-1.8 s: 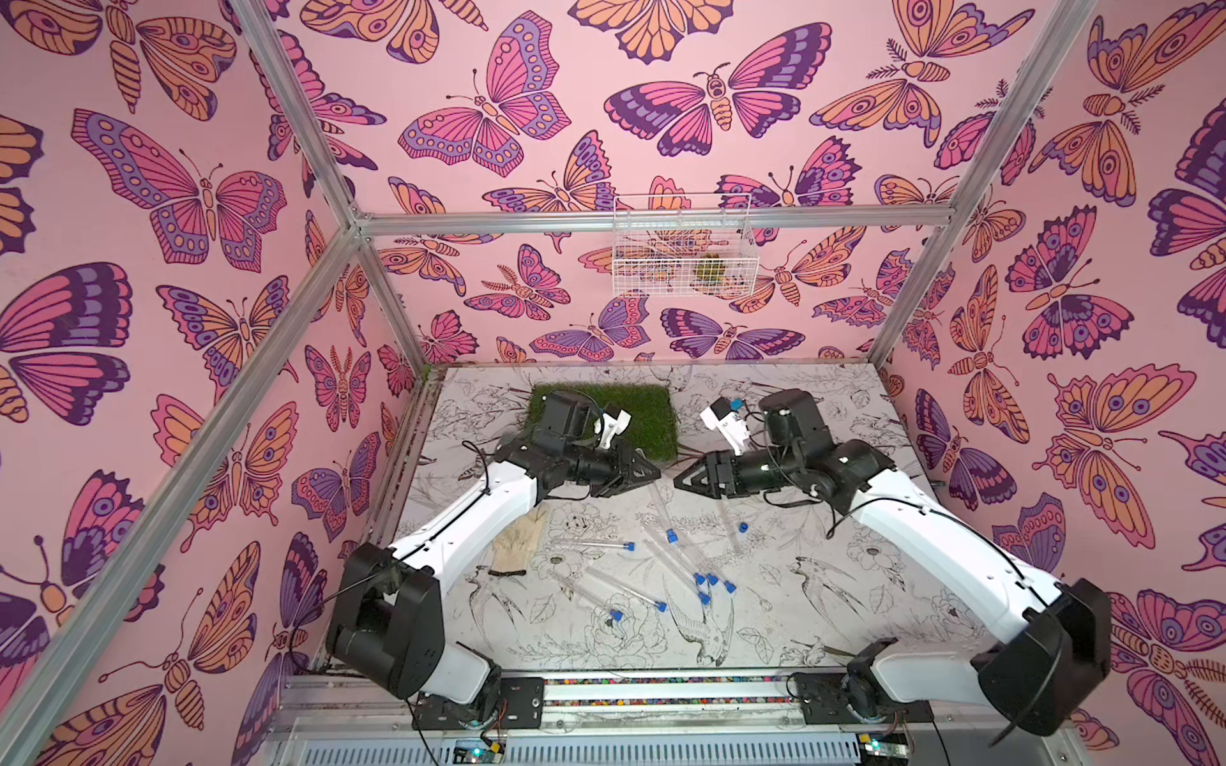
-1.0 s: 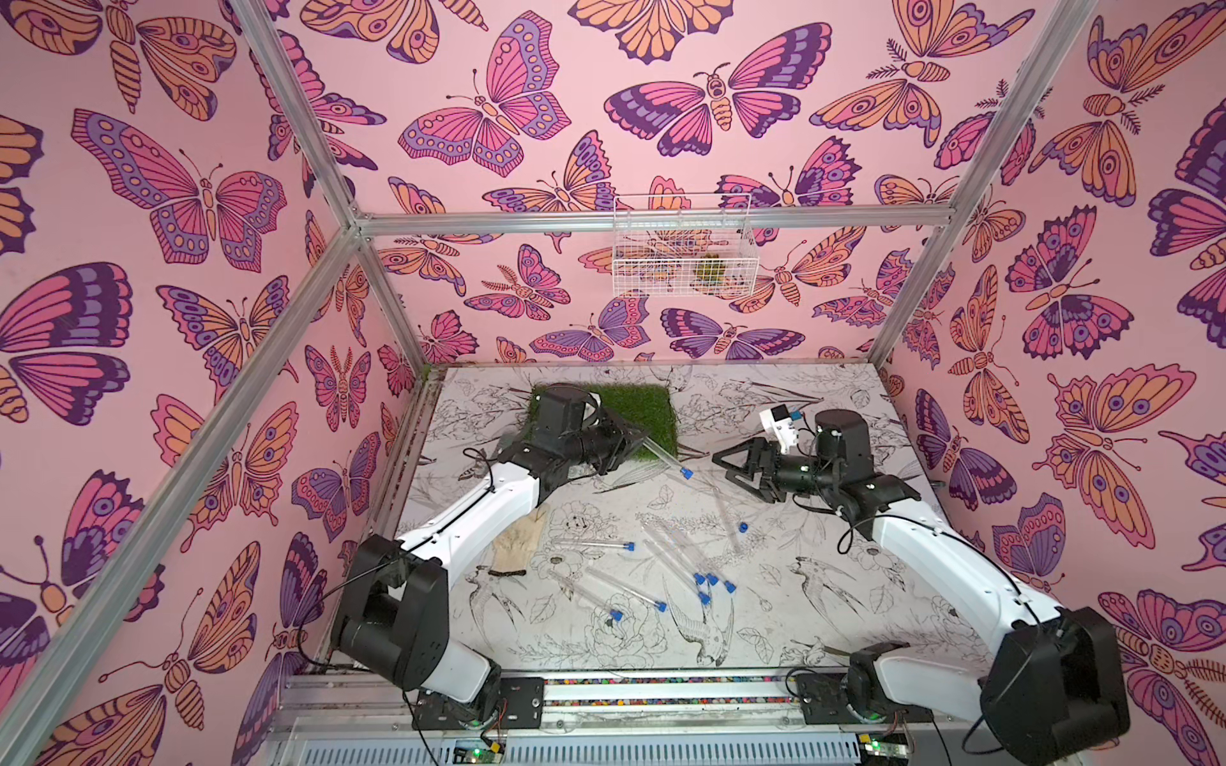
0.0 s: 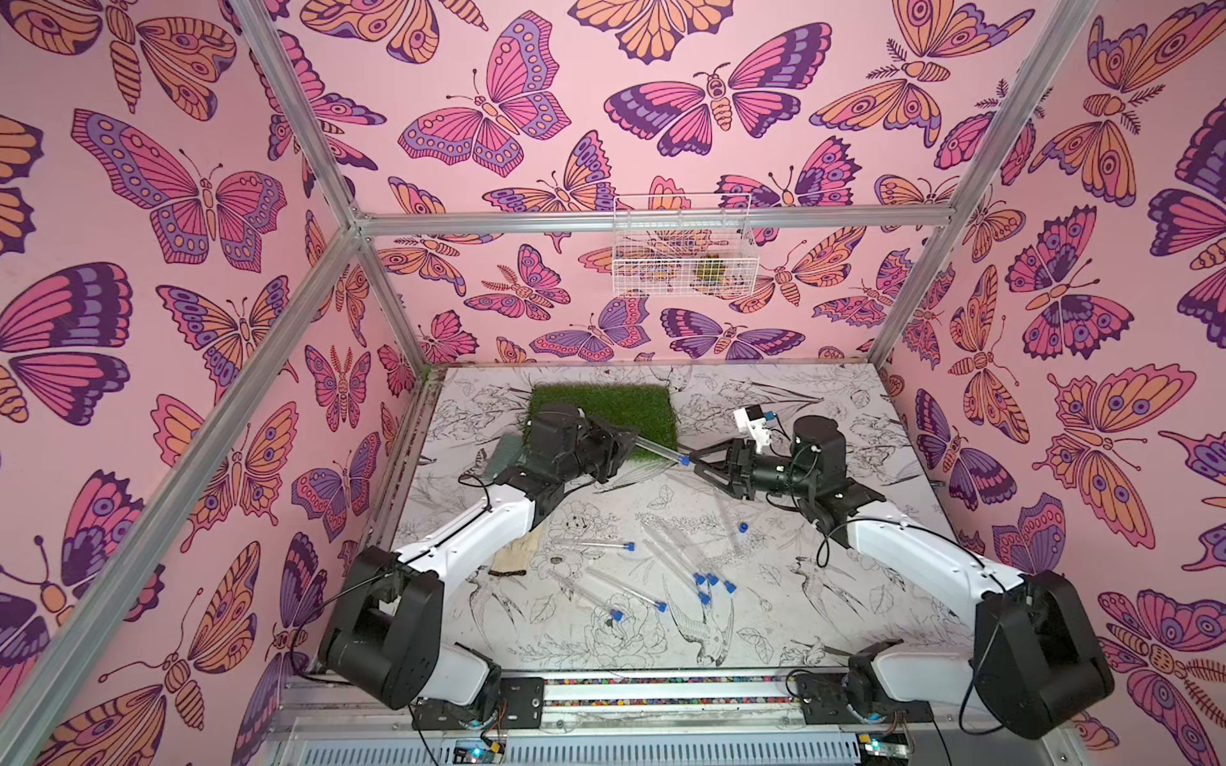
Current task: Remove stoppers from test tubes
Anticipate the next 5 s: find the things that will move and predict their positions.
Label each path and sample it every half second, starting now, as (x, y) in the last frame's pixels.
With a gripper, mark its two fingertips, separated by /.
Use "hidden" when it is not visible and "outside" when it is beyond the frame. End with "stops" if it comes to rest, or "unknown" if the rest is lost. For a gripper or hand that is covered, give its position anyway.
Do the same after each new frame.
clear test tube: (653, 448) (653, 447) (653, 447) (652, 449) (651, 453) (651, 459) (651, 463) (648, 465) (642, 474) (661, 491) (688, 509)
blue stopper: (684, 460) (684, 458) (683, 458) (682, 459) (682, 463) (682, 468) (684, 473) (694, 479) (714, 489) (736, 513) (751, 540)
robot's left gripper: (637, 436)/(638, 431) (638, 436)/(639, 431) (640, 435)/(641, 429) (637, 441)/(638, 435) (631, 443)/(632, 437) (634, 449)/(635, 443) (634, 453)/(635, 448) (610, 442)/(611, 436) (614, 455)/(616, 449) (658, 482)/(662, 478) (693, 502)/(699, 499)
robot's right gripper: (691, 457)/(696, 470) (686, 455)/(689, 465) (685, 456)/(687, 462) (682, 457)/(683, 461) (680, 458)/(681, 461) (683, 468)/(684, 471) (685, 473)/(686, 476) (699, 475)/(700, 478) (708, 488)/(710, 491) (740, 519)/(745, 521) (751, 541)/(758, 542)

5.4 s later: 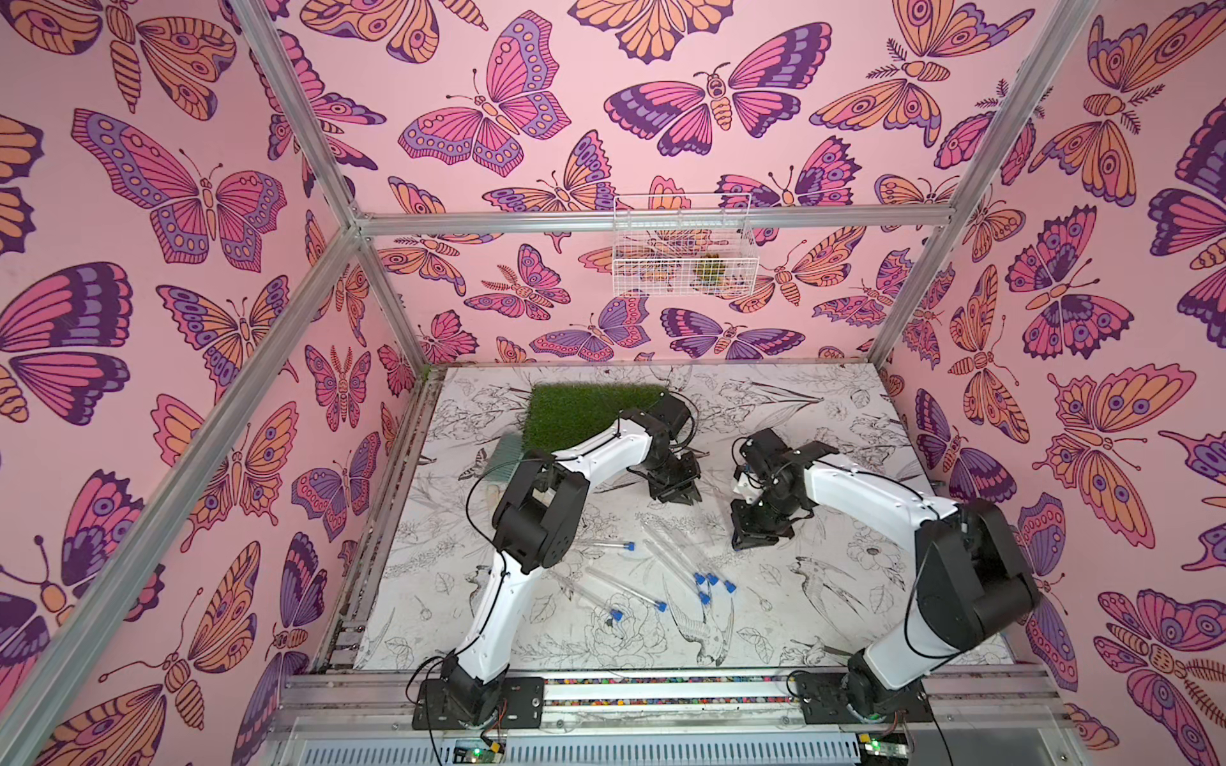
robot's left gripper: (697, 504)/(702, 501) (701, 513)/(707, 511) (703, 517)/(709, 514) (709, 519)/(715, 517) (706, 522)/(721, 516) (691, 514)/(710, 507) (636, 542)/(657, 536) stops
robot's right gripper: (734, 546)/(741, 546) (725, 552)/(732, 553) (720, 550)/(735, 550) (724, 528)/(744, 529) (737, 549)/(763, 550) (731, 548)/(756, 546) (710, 574)/(726, 565) (725, 589)/(741, 580) (724, 589)/(739, 581) stops

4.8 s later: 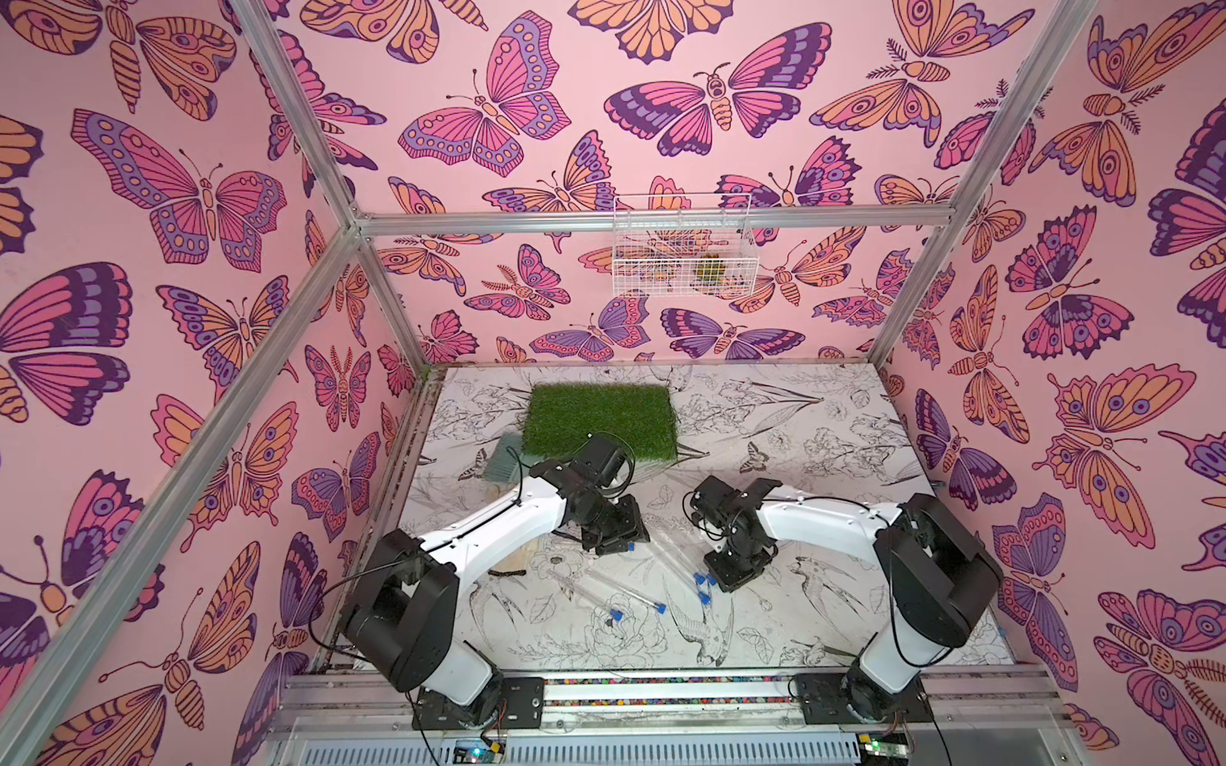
clear test tube: (697, 557) (692, 557) (687, 555) (680, 548) (673, 531) (669, 511) (668, 511) (668, 509) (667, 507) (666, 501) (664, 482)
blue stopper: hidden hidden hidden hidden (697, 560) (687, 540) (682, 542) (680, 539) (678, 536) (678, 529) (685, 506)
robot's left gripper: (629, 548)/(649, 539) (624, 543)/(645, 534) (613, 535)/(632, 525) (613, 530)/(631, 520) (624, 512)/(641, 502) (642, 488)/(657, 477) (660, 493)/(672, 485) (666, 490)/(670, 487) (663, 495)/(667, 493) (659, 485)/(664, 482) (657, 466)/(661, 462)
robot's right gripper: (722, 590)/(733, 584) (718, 589)/(724, 584) (711, 587)/(717, 583) (705, 581)/(710, 578) (695, 560)/(701, 558) (679, 533)/(683, 532) (673, 534)/(677, 533) (672, 533)/(676, 532) (674, 523)/(693, 518) (706, 498)/(729, 498) (706, 488)/(726, 494)

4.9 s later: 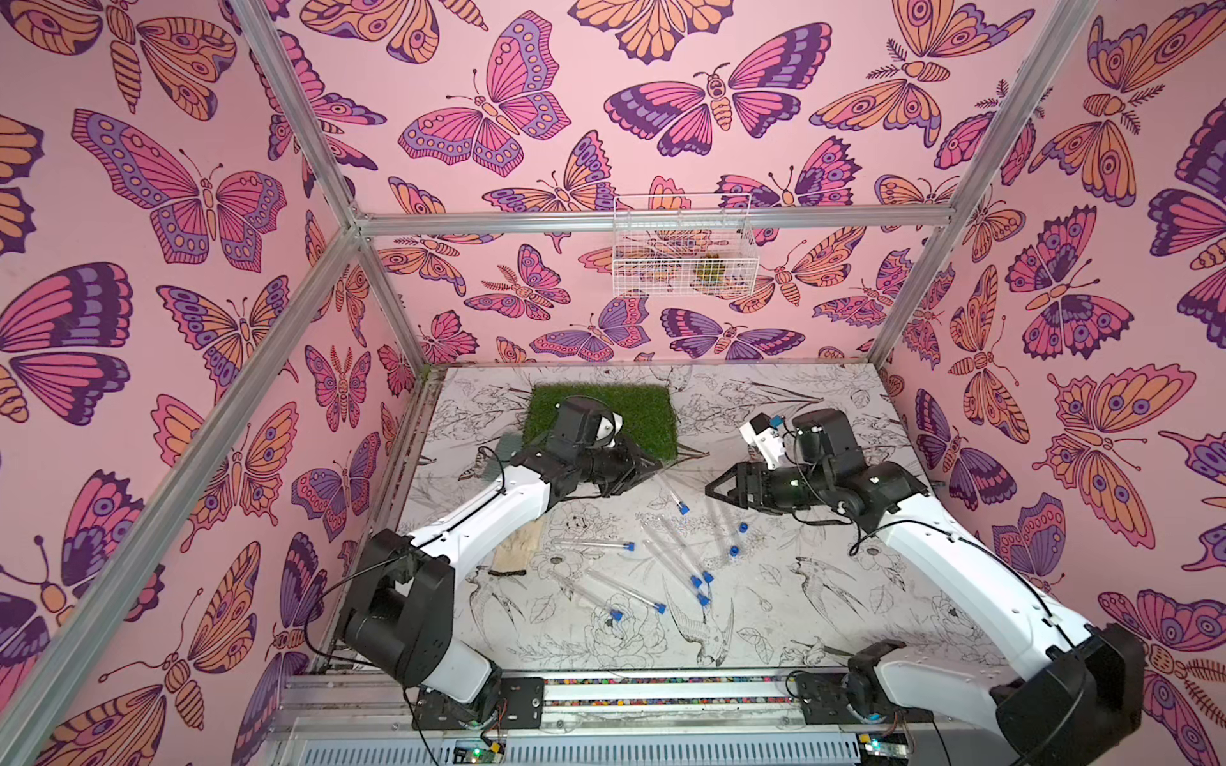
clear test tube: (665, 484) (662, 476) (662, 471) (664, 464) (666, 462) (664, 462) stops
blue stopper: (684, 509) (686, 496) (688, 488) (693, 479) (696, 475) (693, 475) stops
robot's left gripper: (657, 470)/(661, 466) (654, 465)/(658, 460) (651, 463)/(654, 457) (654, 453)/(656, 448) (654, 450)/(656, 445) (651, 455)/(653, 449) stops
robot's right gripper: (707, 490)/(728, 495) (703, 489)/(721, 498) (701, 486)/(715, 500) (699, 482)/(711, 497) (695, 479)/(705, 494) (691, 467)/(697, 478) (688, 467)/(694, 479) (687, 468)/(693, 481) (685, 454)/(690, 466) stops

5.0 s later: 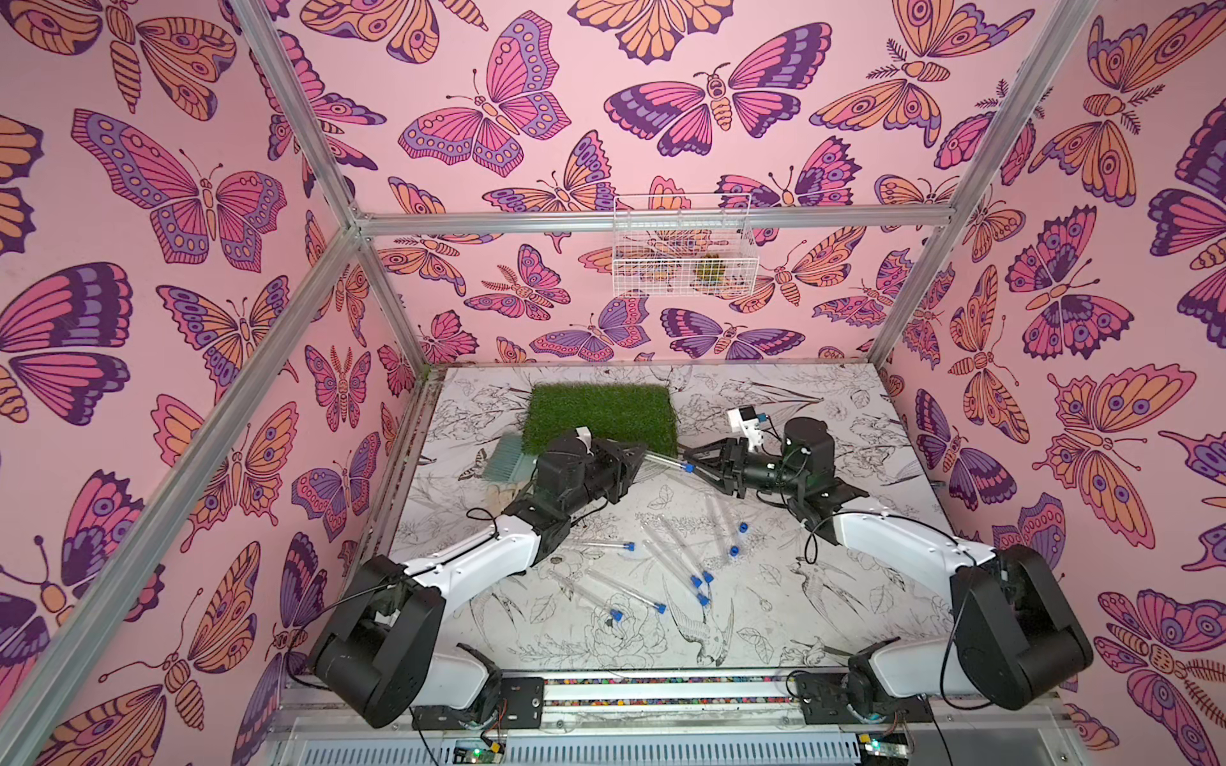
clear test tube: (657, 458) (657, 460) (659, 460) (659, 460) (659, 460) (658, 460) (655, 465) (651, 471) (617, 463) (655, 502) (670, 517)
robot's left gripper: (645, 451)/(646, 445) (646, 452)/(646, 446) (647, 453)/(648, 447) (647, 452)/(648, 446) (648, 453)/(649, 447) (648, 453)/(648, 447) (644, 457)/(644, 451) (641, 464)/(642, 457) (602, 460)/(603, 454) (649, 490)/(653, 485) (673, 510)/(679, 507)
robot's right gripper: (685, 455)/(688, 465) (685, 457)/(687, 466) (684, 460)/(686, 467) (684, 460)/(686, 467) (684, 465)/(686, 471) (684, 466)/(686, 471) (684, 471)/(685, 475) (685, 479)/(686, 482) (699, 496)/(701, 499) (723, 518)/(728, 520) (719, 533)/(725, 533)

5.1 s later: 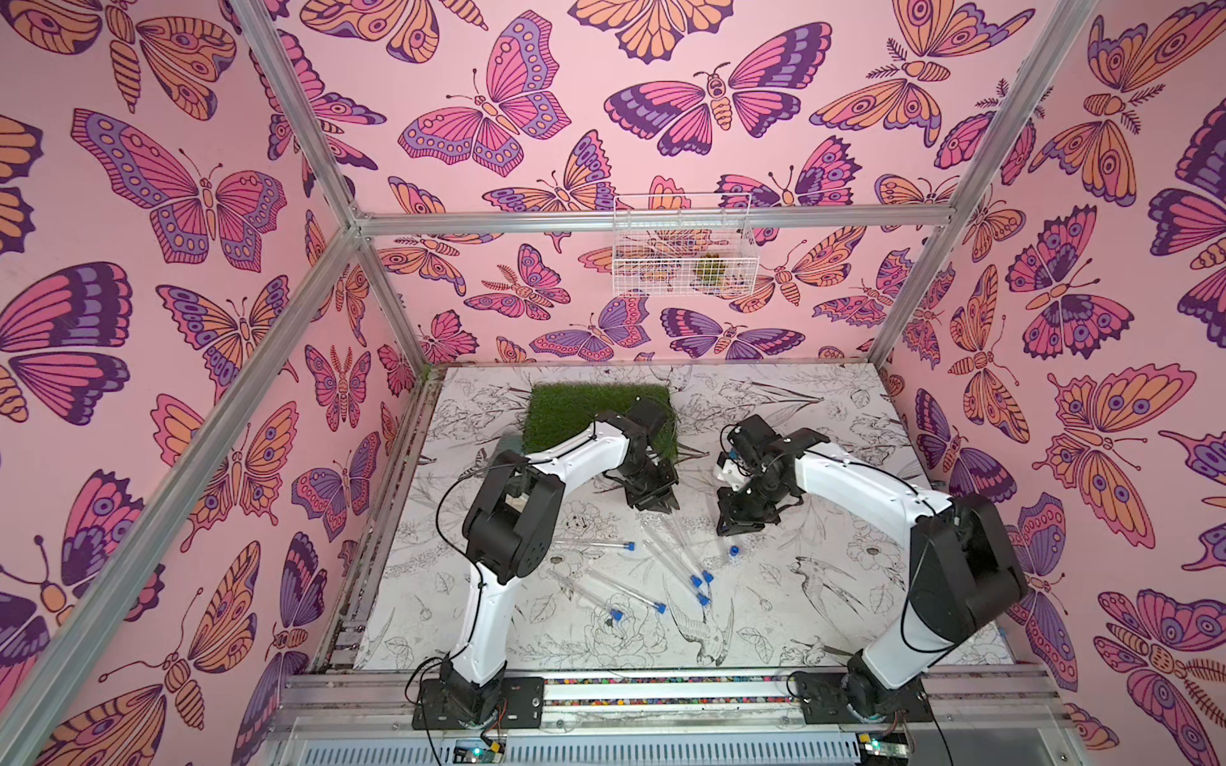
robot's left gripper: (674, 512)/(680, 509) (683, 512)/(689, 509) (682, 519)/(687, 516) (683, 519)/(688, 516) (681, 520)/(691, 515) (680, 522)/(694, 515) (677, 524)/(699, 513) (678, 511)/(707, 497) (652, 504)/(682, 493) (598, 528)/(626, 513) (597, 528)/(621, 509)
robot's right gripper: (718, 533)/(724, 533) (706, 538)/(711, 538) (703, 542)/(710, 542) (700, 543)/(712, 542) (699, 538)/(713, 536) (703, 526)/(724, 524) (720, 546)/(746, 543) (724, 546)/(755, 543) (712, 529)/(742, 526) (691, 549)/(712, 543) (688, 563)/(702, 558)

